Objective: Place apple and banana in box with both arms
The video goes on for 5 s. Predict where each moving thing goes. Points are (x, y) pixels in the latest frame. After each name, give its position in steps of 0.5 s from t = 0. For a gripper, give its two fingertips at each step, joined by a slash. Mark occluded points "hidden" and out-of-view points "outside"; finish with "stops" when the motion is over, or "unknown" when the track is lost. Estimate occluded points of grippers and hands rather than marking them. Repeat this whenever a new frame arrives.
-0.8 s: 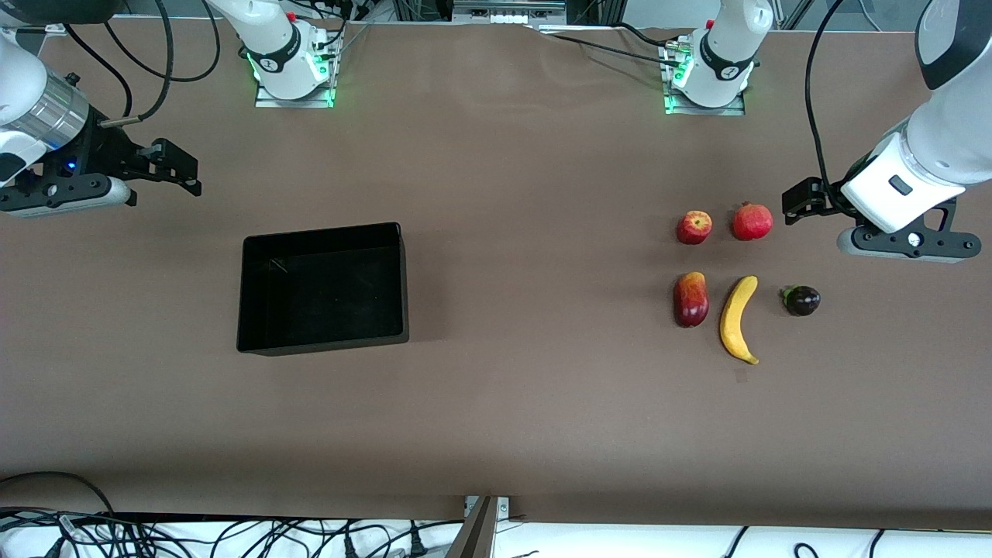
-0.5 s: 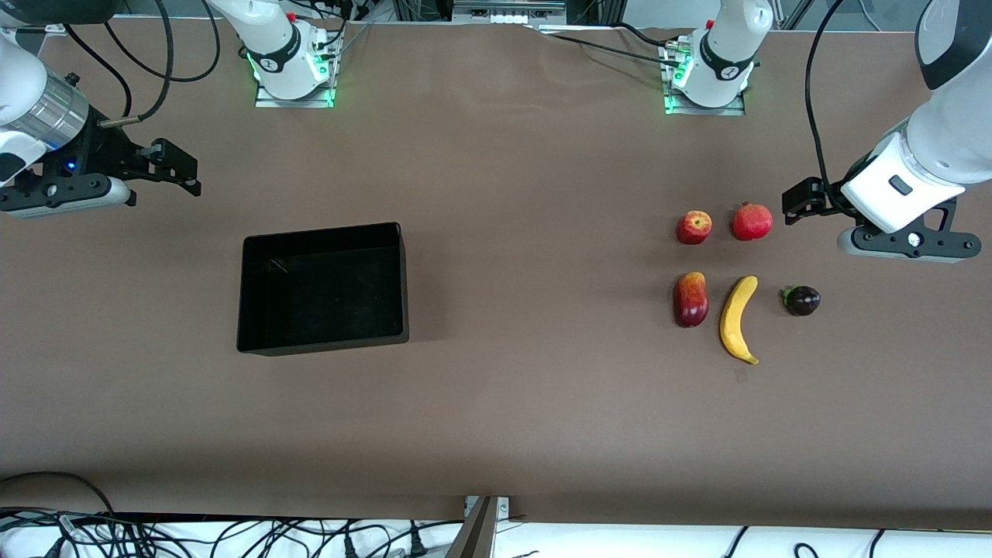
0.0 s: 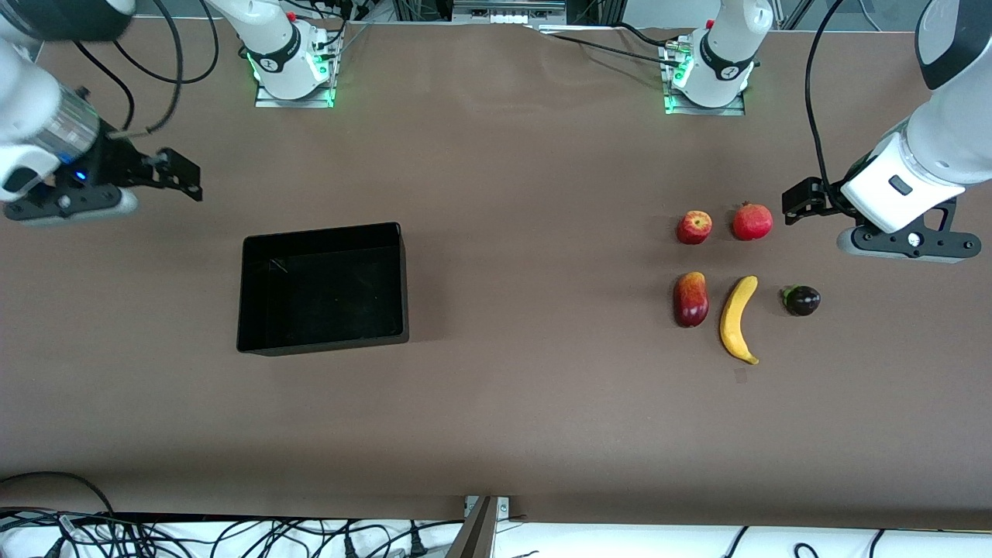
black box: (322, 288) (322, 288) (322, 289) (321, 289) (322, 290) (364, 295) (464, 283) (533, 276) (561, 274) stops
red-yellow apple: (694, 228) (694, 228) (694, 228) (694, 228) (694, 228) (694, 228) hidden hidden (727, 234) (692, 244) hidden
robot's left gripper: (788, 219)/(853, 224) (788, 219)/(853, 224) (784, 219)/(848, 224) (768, 221)/(828, 226) (730, 218)/(781, 223) (691, 229)/(734, 234) (673, 228)/(713, 233) (677, 230)/(704, 235) (715, 237)/(748, 244) (666, 258)/(698, 265) (626, 258)/(656, 264)
robot's right gripper: (139, 208)/(197, 199) (205, 262)/(253, 256) (229, 282)/(271, 277) (239, 282)/(266, 279) (253, 285)/(254, 285) (284, 296)/(286, 296) (381, 273)/(382, 273) (460, 258)/(462, 258) (484, 256)/(485, 256) (491, 257)/(496, 257) (435, 271)/(472, 273)

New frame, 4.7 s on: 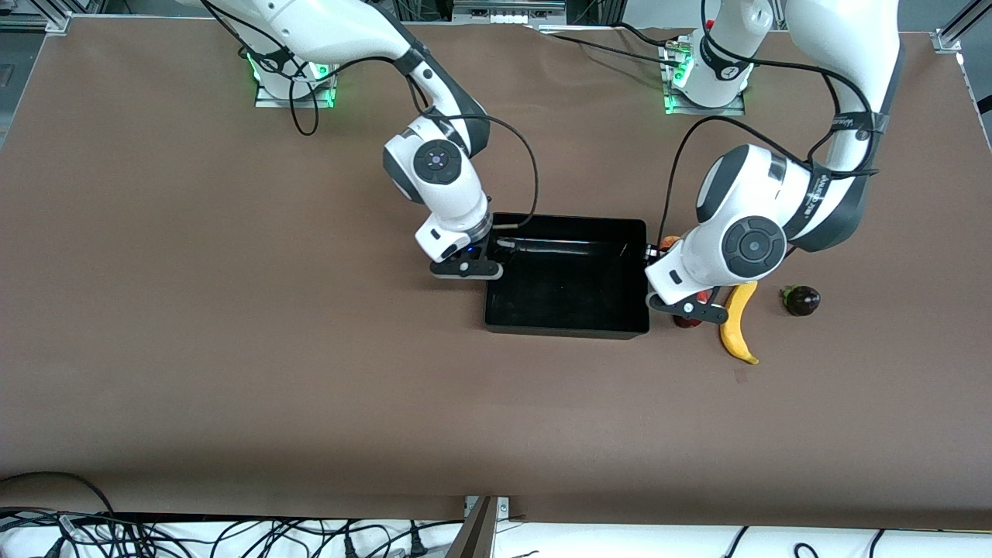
red-yellow apple: (671, 250) hidden hidden hidden (606, 254) stops
yellow banana: (736, 319) (736, 319) (736, 319) (736, 319) (736, 319) (736, 319) (736, 319) (743, 323) (735, 314) (629, 287) (544, 276)
robot's left gripper: (654, 260)/(685, 267) (602, 254)/(631, 260) (588, 257)/(616, 261) (606, 252)/(653, 256) (695, 266)/(748, 270) (726, 307)/(770, 319) (717, 308)/(756, 323) (728, 311)/(746, 319) (739, 305)/(755, 311) (595, 270)/(611, 274) (527, 266)/(542, 269)
robot's right gripper: (482, 265)/(498, 266) (386, 265)/(436, 266) (295, 234)/(349, 231) (222, 208)/(277, 202) (187, 215)/(243, 209) (172, 215)/(230, 209) (158, 216)/(217, 212) stops

